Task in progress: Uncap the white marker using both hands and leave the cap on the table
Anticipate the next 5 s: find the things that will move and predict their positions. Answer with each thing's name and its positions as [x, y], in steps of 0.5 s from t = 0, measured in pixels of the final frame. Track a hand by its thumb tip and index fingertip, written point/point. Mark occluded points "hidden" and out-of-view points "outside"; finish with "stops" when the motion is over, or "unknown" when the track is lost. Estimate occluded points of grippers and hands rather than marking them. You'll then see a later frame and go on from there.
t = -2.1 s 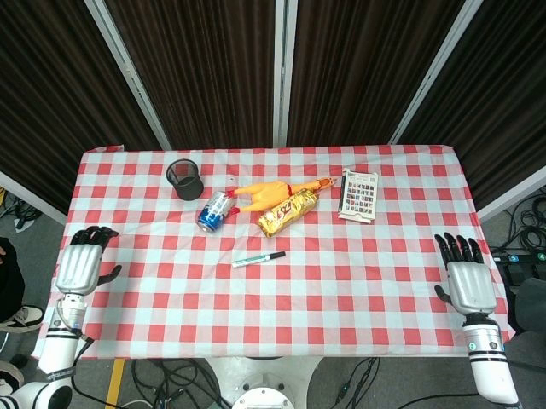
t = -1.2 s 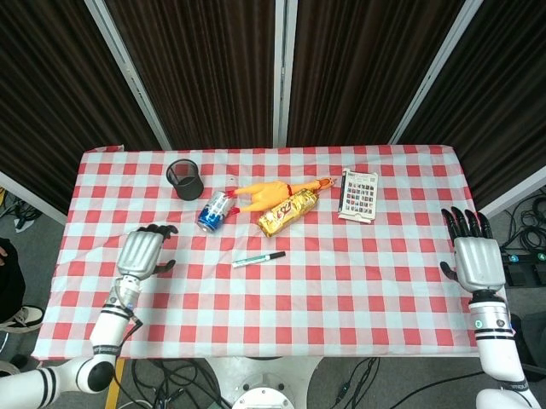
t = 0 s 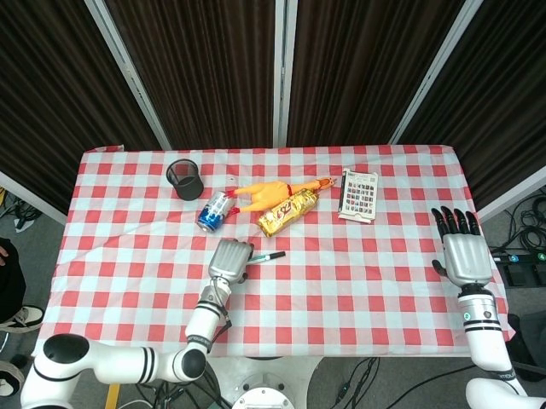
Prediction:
white marker: [254, 260] [254, 260] [254, 260] [254, 260] [254, 260] [261, 260] [273, 256] [279, 251] stops
black marker cap: [277, 255] [277, 255] [277, 255] [277, 257] [278, 256] [285, 255] [298, 252] [305, 249] [304, 247] stops
left hand: [246, 273]/[250, 256] [244, 268]/[248, 257] [243, 267]/[247, 257] [243, 266]/[245, 258] [244, 266]/[246, 258] [250, 266]/[253, 257] [262, 261]/[264, 252] [268, 256]/[270, 247] stops
right hand: [434, 262]/[433, 210] [438, 263]/[438, 211] [438, 263]/[437, 212] [437, 264]/[437, 213] [436, 265]/[435, 214] [426, 262]/[421, 212] [385, 251]/[375, 209] [336, 247]/[323, 217] [314, 251]/[301, 227] [305, 254]/[294, 236] [304, 252]/[295, 239]

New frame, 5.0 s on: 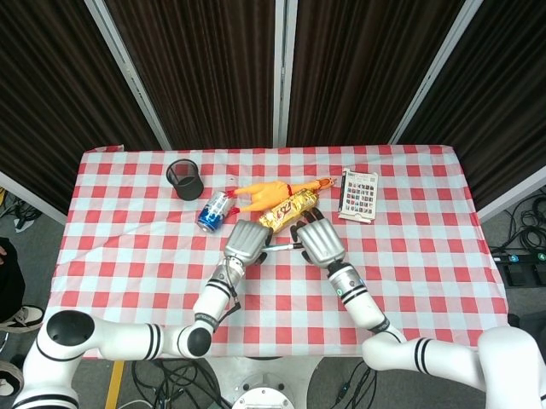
white marker: [276, 248] [276, 250] [277, 251] [277, 252] [278, 253] [278, 253] [274, 253] [264, 253] [256, 256] [253, 259] [251, 261]
black marker cap: [301, 245] [302, 247] [302, 248] [302, 249] [303, 251] [303, 252] [306, 251] [313, 251] [317, 256] stops
left hand: [265, 253]/[267, 245] [266, 255]/[268, 246] [266, 256]/[268, 246] [266, 257]/[268, 247] [268, 258]/[269, 249] [267, 259]/[268, 250] [263, 259]/[265, 250] [253, 259]/[254, 250] [245, 262]/[246, 253] [242, 265]/[244, 254] [239, 266]/[241, 255]
right hand: [304, 252]/[295, 239] [303, 252]/[296, 243] [303, 252]/[298, 245] [303, 253]/[297, 245] [303, 254]/[297, 246] [302, 255]/[298, 249] [305, 255]/[300, 249] [311, 255]/[307, 249] [313, 261]/[312, 252] [337, 257]/[336, 240] [380, 245]/[376, 218]

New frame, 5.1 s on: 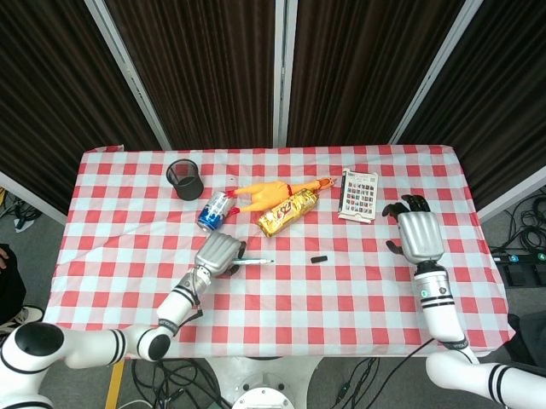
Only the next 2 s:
left hand: [238, 267]/[241, 256] [230, 269]/[236, 253] [204, 252]/[208, 225] [140, 258]/[137, 226] [97, 285]/[92, 252]
right hand: [388, 243]/[384, 214] [388, 246]/[385, 216] [398, 253]/[394, 217] [420, 278]/[419, 229] [439, 297]/[441, 244]

